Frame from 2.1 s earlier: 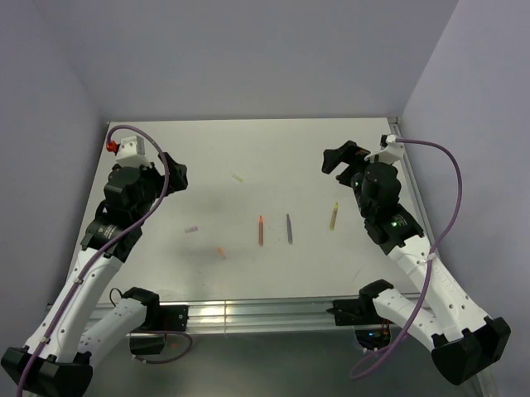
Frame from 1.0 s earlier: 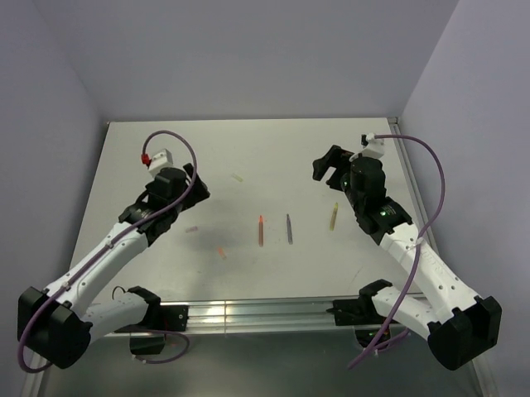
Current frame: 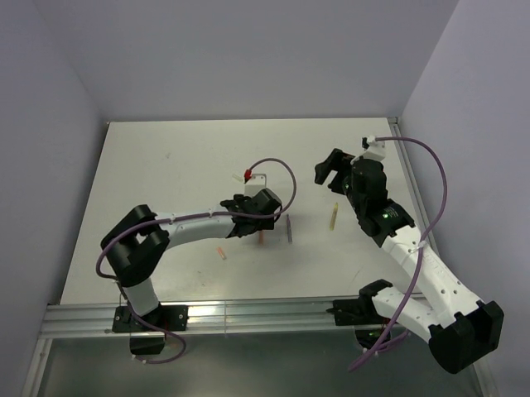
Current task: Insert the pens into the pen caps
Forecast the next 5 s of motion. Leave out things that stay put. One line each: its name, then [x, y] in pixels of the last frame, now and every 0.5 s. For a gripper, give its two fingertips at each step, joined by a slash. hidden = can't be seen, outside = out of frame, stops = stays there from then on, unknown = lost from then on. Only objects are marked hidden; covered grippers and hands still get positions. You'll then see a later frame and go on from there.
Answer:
orange pen: [261, 231] [261, 231] [260, 230] [260, 218] [260, 203] [261, 189] [265, 187] [267, 188] [270, 187] [279, 196] [284, 212]
robot's left gripper: [246, 219]/[266, 219] [255, 225]/[265, 226] [262, 224]/[262, 224] [250, 182]/[251, 182] [251, 178]/[251, 178] [259, 176]/[259, 176] [265, 180]/[265, 180] [268, 179]/[268, 179] [261, 180]/[269, 179] [224, 187]/[235, 183] [214, 248]/[225, 242]
robot's right gripper: [317, 166]/[341, 173] [319, 167]/[343, 174] [318, 168]/[342, 175] [292, 184]/[311, 184] [263, 203]/[274, 199] [254, 197]/[263, 194] [253, 197]/[258, 195] [255, 196]/[256, 196] [255, 196]/[256, 196] [266, 197]/[268, 196] [271, 234]/[272, 234]

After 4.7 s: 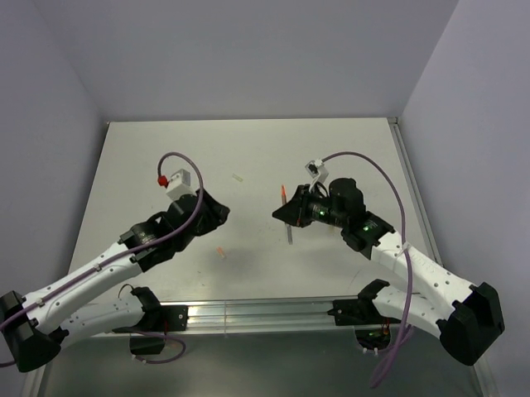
orange pen: [285, 204] [283, 219] [282, 233] [283, 233] [284, 234] [285, 235] [289, 234] [294, 232] [314, 217] [318, 217] [319, 217]
orange pen cap: [221, 253] hidden hidden hidden hidden hidden hidden [245, 230] [243, 230] hidden hidden
robot's left gripper: [217, 213]/[227, 208] [213, 256]/[222, 250] [214, 258]/[216, 258] [220, 256]/[220, 256] [225, 254]/[225, 254] [233, 248]/[233, 248] [236, 246]/[238, 245] [239, 204]/[256, 207] [231, 209]/[248, 224] [231, 218]/[243, 234] [232, 219]/[243, 235]
robot's right gripper: [272, 214]/[274, 213] [270, 243]/[272, 242] [272, 244]/[274, 243] [273, 243]/[275, 243] [275, 244]/[277, 243] [276, 244]/[278, 243] [277, 244]/[279, 244] [284, 240]/[286, 240] [301, 222]/[303, 222] [305, 223]/[307, 223] [307, 223]/[308, 222]

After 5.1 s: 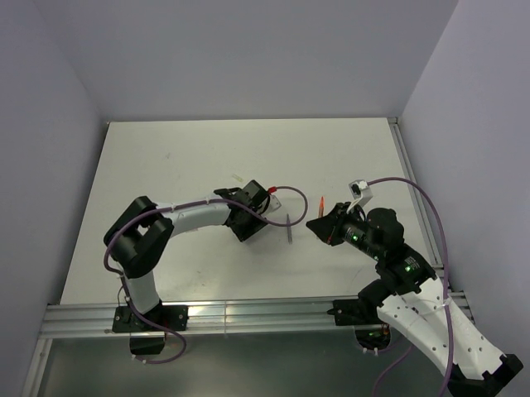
orange pen: [320, 217] [320, 217] [320, 218] [320, 218] [310, 218] [281, 198] [268, 183] [265, 182] stops
orange pen cap: hidden [243, 230] [243, 230] [243, 229] [257, 188] [257, 149] [255, 150] [250, 151] [252, 151] [253, 153] [257, 156]
robot's left gripper: [233, 220]/[243, 235] [241, 221]/[250, 233] [243, 227]/[248, 233] [245, 229]/[246, 230] [260, 186]/[260, 187] [257, 140]/[257, 140] [255, 148]/[255, 148] [250, 147]/[250, 147] [251, 147]/[251, 147] [252, 149]/[253, 149] [257, 153]/[257, 153]
robot's right gripper: [307, 222]/[309, 222] [307, 223]/[309, 223] [307, 225]/[309, 224] [307, 225]/[309, 225] [297, 227]/[299, 226] [266, 207]/[267, 206] [254, 192]/[256, 191] stops

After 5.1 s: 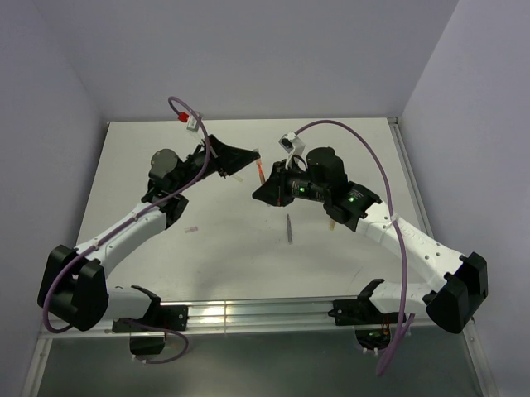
orange pen: [263, 182] [265, 182] [269, 183] [272, 183] [273, 183] [281, 186] [285, 189] stops
orange pen cap: [258, 156] [260, 158] [263, 159] [268, 164] [269, 164] [277, 167] [281, 169] stops
robot's left gripper: [258, 154]/[258, 154] [260, 155]/[260, 155] [264, 156]/[264, 156] [268, 161]/[269, 161] [270, 161]/[270, 161] [279, 164]/[279, 164] [282, 167]/[283, 167] stops
robot's right gripper: [253, 195]/[255, 194] [255, 194]/[257, 194] [259, 194]/[261, 193] [262, 192]/[264, 191] [263, 192]/[265, 191] [270, 193]/[272, 192] [273, 195]/[275, 194] stops

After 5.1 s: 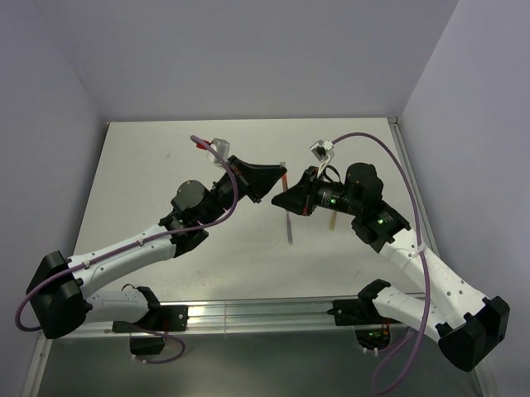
orange pen: [286, 190] [286, 191] [286, 192] [287, 193] [288, 194] [289, 196] [290, 197] [292, 198] [294, 200] [300, 180] [293, 159]
orange pen cap: [283, 170] [283, 172] [284, 173] [284, 174] [286, 175] [287, 177] [288, 178] [289, 180] [291, 182] [301, 161] [293, 143]
robot's left gripper: [284, 169]/[285, 169] [284, 170]/[285, 171] [285, 173]/[285, 173] [286, 174]/[286, 174] [288, 174]/[288, 174] [290, 176]/[290, 176] [290, 180]/[290, 180] [290, 181]/[291, 181] [292, 184]/[293, 184] [289, 186]/[292, 187] [230, 145]/[246, 142]
robot's right gripper: [272, 198]/[274, 197] [273, 198]/[274, 197] [273, 200]/[274, 199] [273, 201]/[275, 200] [275, 201]/[276, 200] [276, 202]/[278, 201] [277, 205]/[278, 204] [278, 207]/[279, 206] [281, 208]/[282, 207] [281, 199]/[282, 198] [283, 152]/[286, 152]

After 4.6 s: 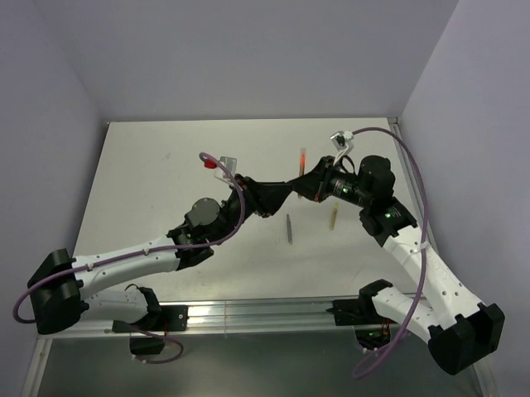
orange pen: [301, 175] [290, 155] [288, 158] [285, 170] [271, 175] [256, 175] [243, 176] [236, 177] [230, 178] stops
orange pen cap: [303, 156] [291, 139] hidden [283, 162] [271, 164] [255, 165] [242, 166] [233, 167] [228, 168] stops
purple pen: [289, 229] [289, 229] [289, 229] [289, 229] [289, 229] [289, 229] [289, 229] [289, 229] [290, 229] [282, 216] [265, 193]
yellow pen cap: hidden [238, 177] [238, 177] [238, 177] [238, 177] [238, 177] [235, 179] [230, 182] [223, 186] hidden hidden
robot's left gripper: [284, 182]/[291, 184] [220, 143]/[236, 140] [198, 154]/[215, 151] [198, 163]/[216, 162] [197, 166]/[216, 165] [197, 167]/[215, 165] [200, 169]/[217, 167] [201, 170]/[218, 168] [203, 171]/[220, 169] [212, 176]/[223, 174] [230, 193]/[239, 193]
robot's right gripper: [286, 184]/[287, 183] [282, 153]/[284, 154] [287, 174]/[289, 174] [287, 177]/[294, 177] [288, 179]/[295, 179] [285, 214]/[292, 213] [287, 225]/[294, 224] [287, 225]/[294, 224] [290, 224]/[290, 224] [284, 209]/[284, 209] [264, 188]/[264, 188]

